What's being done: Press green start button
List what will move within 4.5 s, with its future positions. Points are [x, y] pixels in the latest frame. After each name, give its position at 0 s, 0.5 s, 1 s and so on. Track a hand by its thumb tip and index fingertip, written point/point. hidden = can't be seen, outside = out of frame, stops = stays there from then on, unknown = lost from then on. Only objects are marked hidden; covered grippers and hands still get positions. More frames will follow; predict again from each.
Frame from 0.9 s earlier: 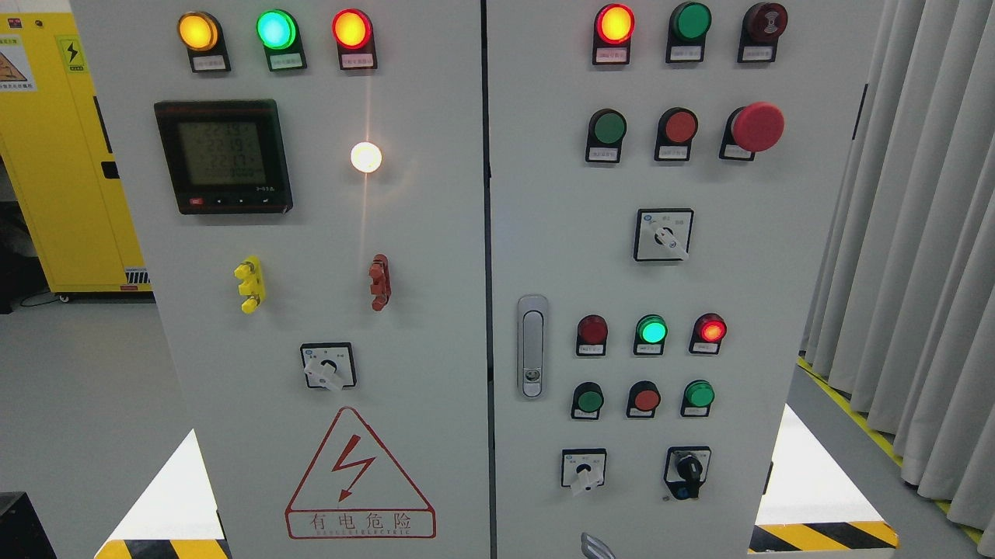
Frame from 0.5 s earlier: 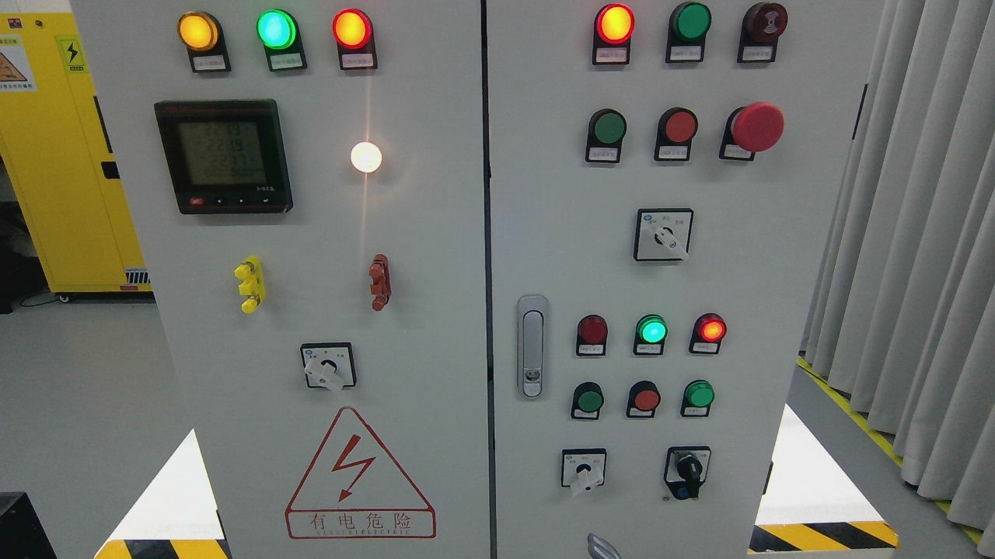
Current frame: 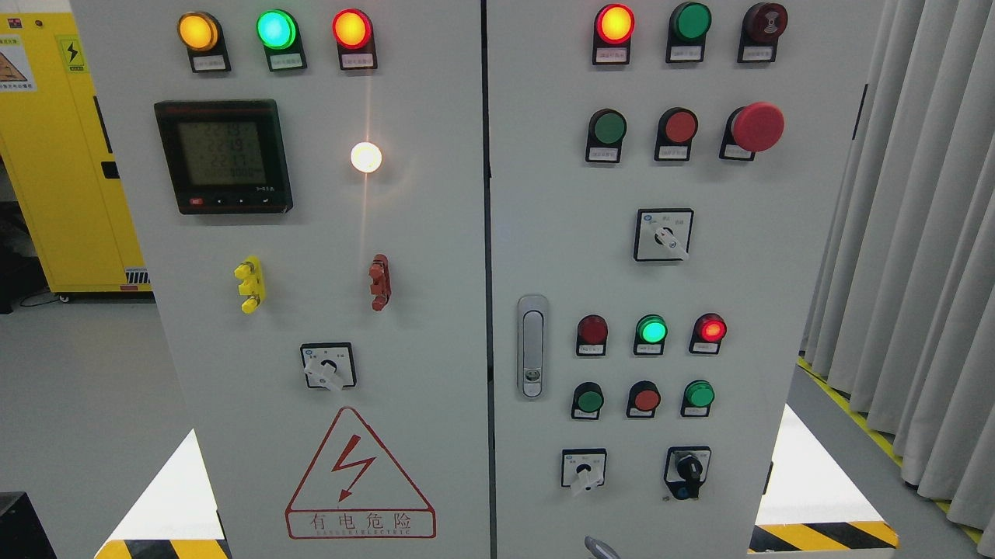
robot hand: [586, 557]/[586, 539] [588, 557]/[592, 503] [586, 519]/[589, 438] [592, 484]/[586, 411] [595, 474]/[589, 405] [599, 469]/[592, 404] [599, 468]/[592, 403] [600, 481]/[595, 413] [601, 503]/[601, 431] [603, 525]/[606, 449]

